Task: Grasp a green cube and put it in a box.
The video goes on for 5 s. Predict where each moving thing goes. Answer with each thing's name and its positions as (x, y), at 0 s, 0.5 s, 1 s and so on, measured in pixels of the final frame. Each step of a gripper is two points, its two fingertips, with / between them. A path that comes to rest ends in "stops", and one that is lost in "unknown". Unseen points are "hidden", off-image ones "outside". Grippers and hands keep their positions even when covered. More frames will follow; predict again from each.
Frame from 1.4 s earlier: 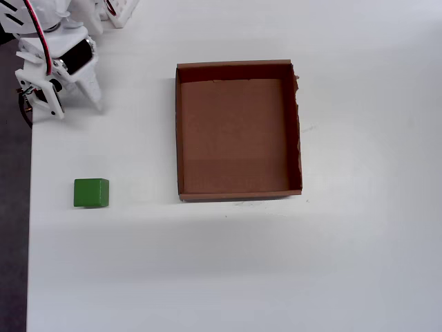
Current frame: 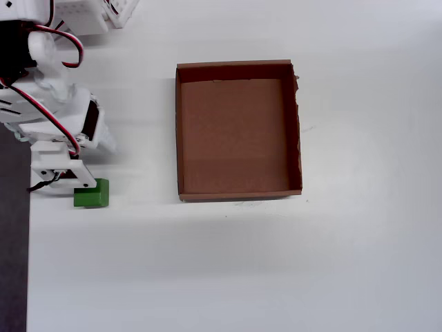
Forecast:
green cube: (91, 193) (91, 193) (91, 193) (91, 193) (91, 193) (91, 193) (90, 194) (89, 197) (101, 194) (132, 169) (185, 134)
white robot gripper: (115, 153)/(75, 151) (115, 167)/(72, 163) (115, 181)/(69, 175) (115, 192)/(66, 186) (113, 190)/(65, 186) (111, 189)/(68, 187) (109, 190)/(74, 188) (107, 193)/(72, 190) (119, 190)/(84, 189) (151, 162)/(115, 166) (202, 126)/(168, 136)

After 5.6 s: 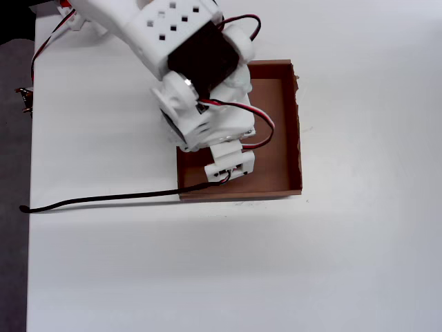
white robot gripper: (238, 124)/(209, 134) (246, 127)/(218, 135) (249, 127)/(219, 135) (241, 124)/(206, 132) (190, 111)/(165, 115) (139, 98)/(124, 99) (98, 90)/(91, 88) (95, 103)/(88, 100) (93, 111)/(87, 107) (96, 111)/(89, 107) (98, 111)/(91, 107)

